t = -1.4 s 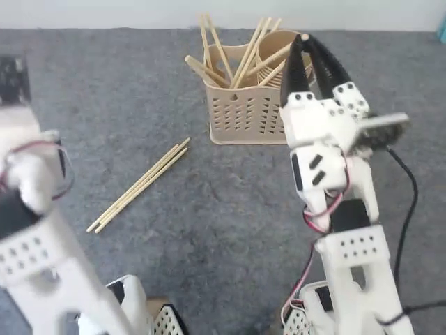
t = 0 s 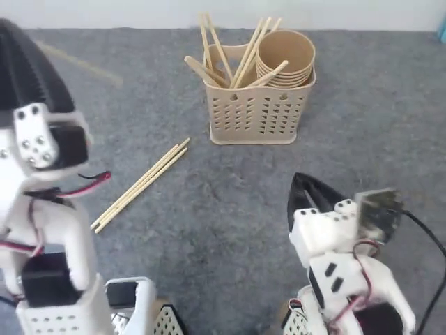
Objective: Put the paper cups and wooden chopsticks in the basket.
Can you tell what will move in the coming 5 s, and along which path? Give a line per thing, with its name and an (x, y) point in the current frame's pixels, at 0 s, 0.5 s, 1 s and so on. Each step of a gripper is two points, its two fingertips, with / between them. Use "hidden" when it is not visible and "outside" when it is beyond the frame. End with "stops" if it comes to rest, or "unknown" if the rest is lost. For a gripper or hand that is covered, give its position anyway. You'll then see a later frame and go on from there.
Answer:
wooden chopstick: (66, 57) (142, 50) (218, 43) (210, 41) (208, 46) (211, 61) (214, 73) stops
left gripper: (0, 22)/(6, 20) (100, 11)/(107, 10) (200, 0)/(207, 0) (187, 0)/(194, 0) (189, 0)/(196, 0) (180, 24)/(209, 28) (153, 90)/(201, 97) (131, 161)/(171, 166) (136, 169)/(171, 176) (141, 162)/(169, 172) (142, 157)/(164, 169)
right gripper: (295, 174)/(300, 173) (286, 178)/(291, 177) (277, 181)/(281, 180) stops

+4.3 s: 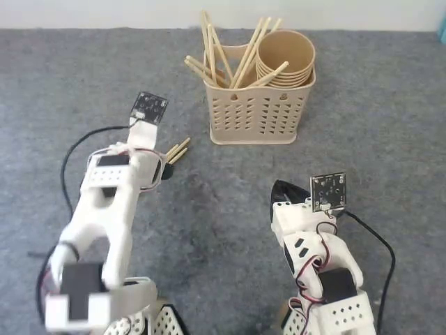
wooden chopstick: (135, 186) (133, 185) (132, 184) (132, 184) (132, 184) (129, 182) (122, 179) (117, 170) (120, 107) (155, 41) (211, 43)
wooden chopstick: (139, 185) (138, 184) (137, 184) (137, 184) (137, 183) (132, 182) (125, 182) (120, 181) stops
wooden chopstick: (141, 190) (140, 189) (139, 188) (139, 188) (138, 188) (136, 186) (131, 185) stops
left gripper: (141, 164)/(171, 174) (142, 159)/(166, 170) (143, 154)/(162, 167) (146, 152)/(166, 166) (149, 150)/(168, 163) (149, 148)/(164, 158) (145, 145)/(155, 152) (136, 134)/(142, 137) (108, 64)/(115, 64) (132, 0)/(141, 0) (175, 2)/(188, 2)

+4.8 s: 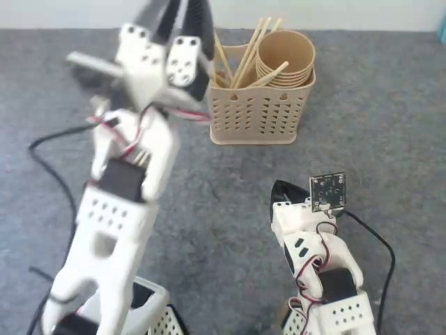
wooden chopstick: (206, 33) (217, 57) (228, 80) (232, 89) stops
wooden chopstick: (120, 181) (120, 181) (120, 181) (120, 181) (120, 181) (120, 181) (120, 181) (120, 181) (120, 182) (116, 180) (104, 156)
left gripper: (185, 0)/(194, 0) (160, 6)/(180, 6) (134, 12)/(166, 12) (120, 51)/(153, 52) (112, 113)/(141, 115) (106, 161)/(130, 166) (109, 159)/(131, 165) (111, 158)/(132, 165) (115, 162)/(134, 171) (119, 162)/(129, 168) (106, 150)/(113, 153)

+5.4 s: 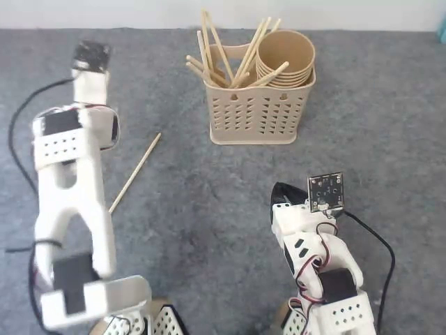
wooden chopstick: (91, 126) (123, 85) (167, 41) (202, 41) hidden hidden hidden (212, 92) stops
left gripper: (88, 137)/(95, 137) (120, 94)/(128, 94) (150, 27)/(158, 27) (190, 0)/(197, 0) (203, 4)/(226, 5) (150, 58)/(184, 53) (68, 145)/(101, 129) (6, 215)/(37, 190) (20, 214)/(45, 192) (31, 217)/(53, 198) (33, 220)/(56, 201)
right gripper: (277, 184)/(281, 182) (277, 184)/(281, 182) (277, 184)/(281, 182) (277, 184)/(281, 182) (277, 184)/(281, 182) (270, 185)/(274, 184) (258, 188)/(262, 186) (239, 185)/(245, 183) (195, 164)/(206, 160) (158, 150)/(174, 149) (147, 148)/(164, 152)

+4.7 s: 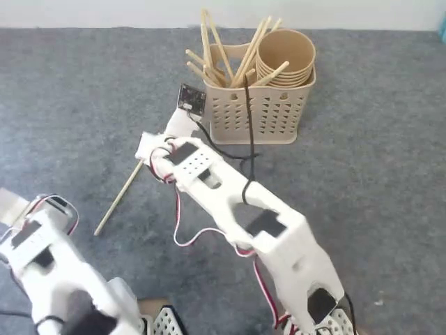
wooden chopstick: (128, 184) (128, 182) (133, 188) (134, 186) (127, 183) (122, 194) (161, 169) (263, 150) (259, 53) (258, 43) (257, 53)
left gripper: (33, 221)/(56, 202) (33, 219)/(56, 200) (33, 219)/(56, 200) (33, 219)/(56, 200) (33, 218)/(56, 199) (37, 212)/(60, 194) (56, 195)/(83, 179) (92, 183)/(122, 177) (98, 186)/(105, 184) (98, 186)/(105, 185) (103, 189)/(109, 188)
right gripper: (147, 149)/(164, 151) (147, 148)/(164, 152) (150, 148)/(160, 151) (147, 142)/(153, 144) (127, 134)/(134, 135) (95, 141)/(102, 137) (133, 107)/(141, 102) (258, 94)/(267, 92) (275, 4)/(284, 3) (276, 1)/(285, 0) (297, 38)/(305, 38)

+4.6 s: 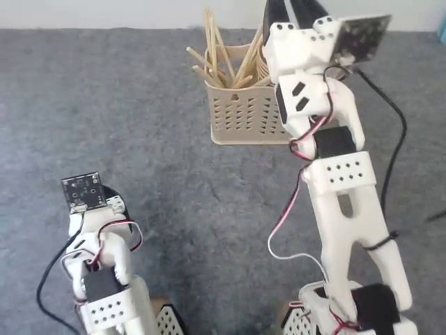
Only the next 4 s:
wooden chopstick: (258, 40) (257, 57) (256, 73) (255, 89) stops
left gripper: (98, 186)/(105, 185) (104, 190)/(111, 189) (110, 193)/(117, 193) (116, 197)/(123, 197) (117, 200)/(123, 200) (118, 209)/(125, 209) (121, 223)/(127, 224) stops
right gripper: (276, 0)/(285, 0) (302, 47)/(310, 47) (329, 94)/(335, 94) (355, 142)/(360, 141) (323, 190)/(328, 188) (322, 232)/(328, 232) stops

